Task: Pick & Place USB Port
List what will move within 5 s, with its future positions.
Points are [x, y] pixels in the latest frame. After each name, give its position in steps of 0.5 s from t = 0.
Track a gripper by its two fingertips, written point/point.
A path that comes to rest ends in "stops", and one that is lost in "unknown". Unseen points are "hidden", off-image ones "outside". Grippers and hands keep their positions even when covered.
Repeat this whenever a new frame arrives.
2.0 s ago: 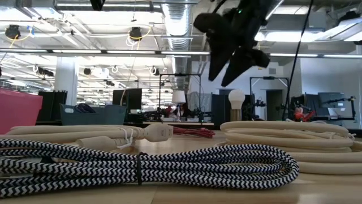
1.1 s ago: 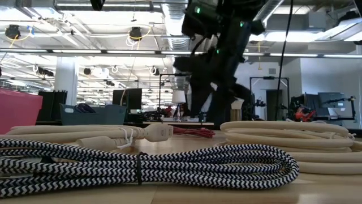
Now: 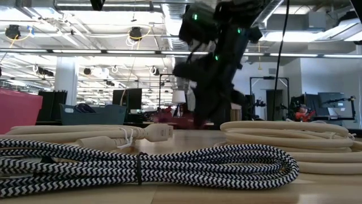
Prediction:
red cable bundle: [179, 120] [176, 42] [182, 1] [178, 0] hidden hidden hidden [162, 1] [128, 18] [96, 43] [94, 71]
robot's left gripper: outside outside outside outside outside outside outside outside outside [86, 24]/[86, 24] [76, 57]/[77, 57]
robot's right gripper: [195, 127]/[196, 127] [186, 49]/[187, 49] [185, 2]/[185, 2] outside outside outside outside outside outside outside outside

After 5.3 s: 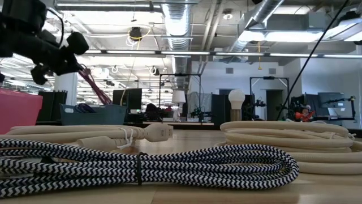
red cable bundle: [95, 87] [96, 90] [95, 101] [95, 100] [95, 99] [97, 100] [101, 102] hidden hidden hidden hidden
robot's left gripper: [81, 68]/[82, 67] [81, 73]/[82, 73] [86, 86]/[87, 86] [88, 84]/[92, 80] [86, 86]/[94, 78] [91, 92]/[97, 84] [102, 81]/[102, 80] [102, 80]/[102, 80] [123, 29]/[123, 29] [122, 0]/[122, 0] outside

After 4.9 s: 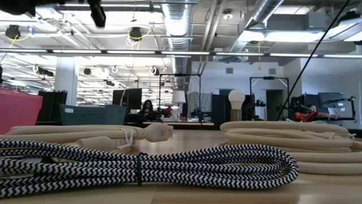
coiled white cable: [291, 147] [291, 147] [291, 147] [291, 147] [291, 147] [291, 147] [291, 147] [291, 147] [293, 147] [292, 119] [256, 39]
robot's right gripper: outside outside outside outside [261, 9]/[262, 19] [277, 18]/[279, 37] [288, 56]/[292, 70] [296, 101]/[299, 109] [298, 148]/[301, 145] [299, 137]/[299, 137] [249, 62]/[249, 62]

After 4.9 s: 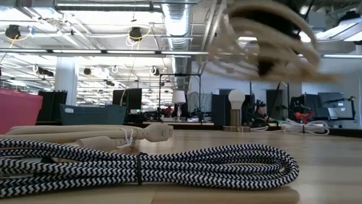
coiled white cable: [266, 44] [215, 17] [186, 2] [181, 1] [176, 2] [170, 3] [164, 3] [158, 2] [133, 5] [84, 15] [24, 18]
robot's right gripper: [260, 78]/[261, 78] [210, 26]/[210, 26] [183, 3]/[183, 4] outside [176, 1]/[176, 2] [167, 5]/[167, 5] outside/[165, 0] outside outside outside [239, 5]/[242, 9]

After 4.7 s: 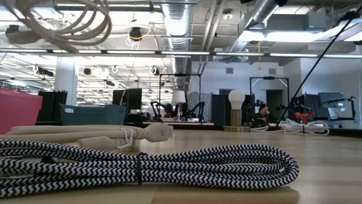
coiled white cable: [58, 20] [2, 17] hidden hidden hidden hidden hidden hidden hidden hidden hidden
robot's right gripper: outside/[240, 0] [242, 9]/[245, 12] [242, 9]/[246, 12] [242, 9]/[245, 12] [242, 9]/[245, 12] [242, 8]/[245, 12] [240, 2]/[242, 7] outside/[242, 5] outside/[242, 5] outside outside

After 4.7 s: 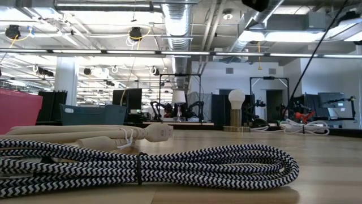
black-and-white braided cable: [144, 168] [144, 168] [144, 168] [144, 168] [144, 168] [145, 168] [145, 169] [146, 169] [147, 166] [150, 144] [148, 84]
robot's right gripper: outside outside outside/[294, 12] outside [220, 19]/[222, 51] [239, 14]/[237, 54] [267, 109]/[260, 134] [269, 125]/[263, 141] [267, 127]/[263, 140] [274, 122]/[274, 122] outside

